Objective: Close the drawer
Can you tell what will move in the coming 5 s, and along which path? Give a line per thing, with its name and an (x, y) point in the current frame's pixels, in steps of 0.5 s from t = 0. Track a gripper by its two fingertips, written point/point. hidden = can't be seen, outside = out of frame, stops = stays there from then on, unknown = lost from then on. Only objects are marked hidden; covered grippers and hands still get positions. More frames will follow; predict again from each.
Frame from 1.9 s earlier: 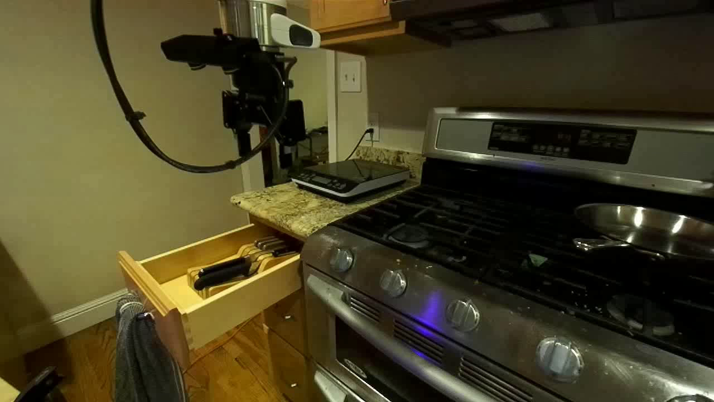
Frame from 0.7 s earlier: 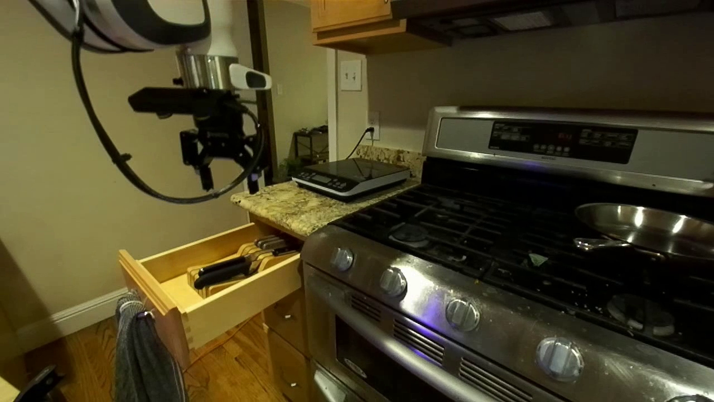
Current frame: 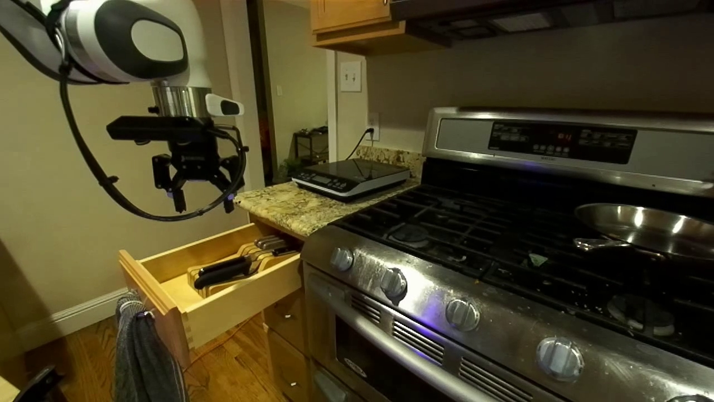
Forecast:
wooden drawer: (212, 286) (212, 286) (212, 286) (212, 286) (212, 286) (212, 286) (218, 283) (224, 280) (240, 272) stops
gray towel: (147, 356) (147, 356) (147, 356) (147, 356) (147, 356) (147, 356) (157, 354) (167, 352) (194, 346) stops
wooden knife block with knives: (239, 266) (239, 266) (239, 266) (239, 266) (239, 266) (239, 266) (246, 263) (253, 260) (272, 252) stops
gripper: (229, 211)/(185, 210) (219, 213)/(173, 215) (181, 226)/(132, 234) (170, 233)/(122, 243) (162, 244)/(112, 255) (151, 260)/(104, 274) (150, 265)/(125, 275) (161, 264)/(151, 269) (191, 253)/(182, 258) (201, 249)/(192, 254) (194, 250)/(186, 255)

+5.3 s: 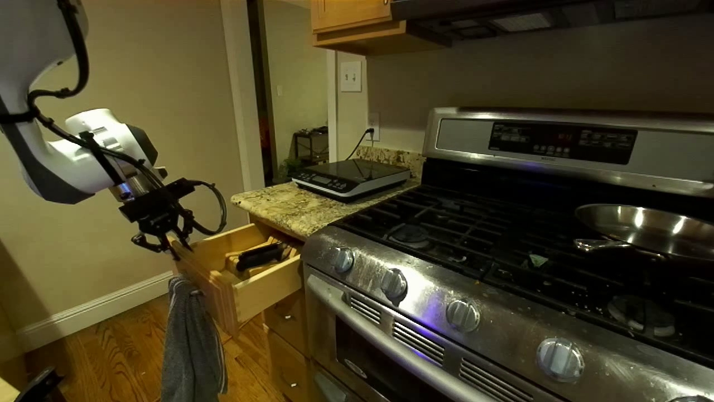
wooden drawer: (239, 274) (239, 274) (239, 274) (239, 274) (239, 274) (239, 274) (239, 274) (239, 274) (240, 273) (252, 266) (265, 259)
gray towel: (192, 346) (195, 346) (195, 346) (195, 346) (195, 346) (195, 346) (195, 346) (195, 346) (197, 346) (213, 340) (243, 330)
wooden knife block with knives: (271, 252) (271, 252) (271, 252) (271, 252) (271, 252) (271, 252) (271, 252) (271, 252) (273, 252) (288, 245) (306, 237)
gripper: (189, 251)/(179, 257) (196, 236)/(178, 249) (196, 236)/(178, 249) (196, 236)/(178, 249) (196, 227)/(169, 245) (185, 204)/(156, 225) (168, 225)/(153, 236) (156, 256)/(156, 257) (172, 260)/(171, 261) (202, 246)/(201, 247) (228, 234)/(227, 235)

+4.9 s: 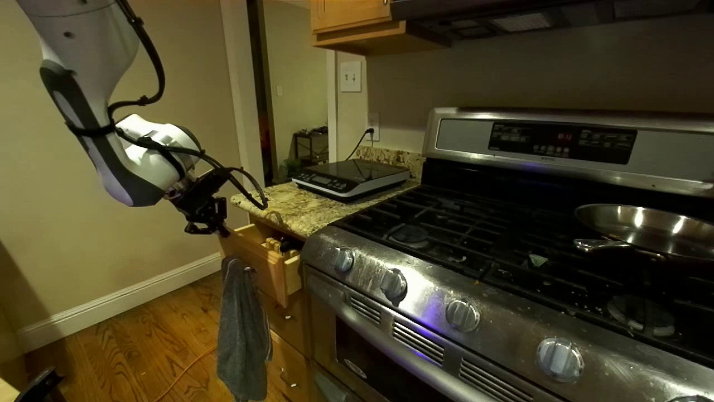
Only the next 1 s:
gray towel: (242, 331) (252, 325) (261, 320)
gripper: (227, 234)/(226, 236) (220, 222)/(219, 223) (188, 221)/(187, 222)

